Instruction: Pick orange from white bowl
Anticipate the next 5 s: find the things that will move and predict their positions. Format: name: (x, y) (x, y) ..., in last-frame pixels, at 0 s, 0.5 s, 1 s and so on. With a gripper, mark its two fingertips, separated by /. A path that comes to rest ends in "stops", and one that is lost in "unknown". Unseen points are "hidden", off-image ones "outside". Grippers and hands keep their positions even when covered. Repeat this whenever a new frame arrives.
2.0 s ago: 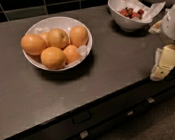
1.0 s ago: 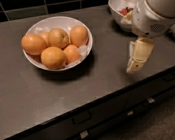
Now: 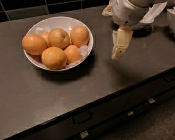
robot gripper: (115, 58)/(103, 14) (101, 45)/(87, 7) (97, 44)/(82, 8) (88, 41)/(73, 12) (82, 39)/(69, 16) (79, 37)/(68, 17) (79, 36)/(67, 15) (78, 37)/(67, 19) (79, 39)/(69, 24) (82, 42)/(71, 26) (83, 43)/(72, 26)

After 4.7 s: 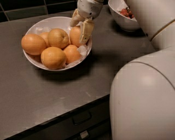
robot gripper: (82, 43)/(72, 26) (83, 43)/(72, 26) (83, 44)/(72, 26) (84, 45)/(72, 26) (85, 43)/(74, 24) (85, 41)/(76, 21) (85, 39)/(76, 19) (85, 39)/(75, 20) (84, 42)/(74, 23) (84, 44)/(74, 25) (84, 46)/(74, 27)

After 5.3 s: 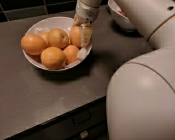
orange: (79, 37) (79, 37) (78, 37) (78, 37) (78, 37) (79, 37) (79, 36) (79, 36) (79, 36) (78, 34) (76, 30)
robot gripper: (83, 47)/(74, 28) (83, 46)/(74, 27) (80, 43)/(70, 26) (80, 44)/(70, 26) (80, 45)/(71, 27) (81, 47)/(72, 29) (83, 48)/(74, 30) (83, 48)/(74, 30) (83, 47)/(74, 30) (82, 45)/(74, 29) (81, 41)/(72, 23)

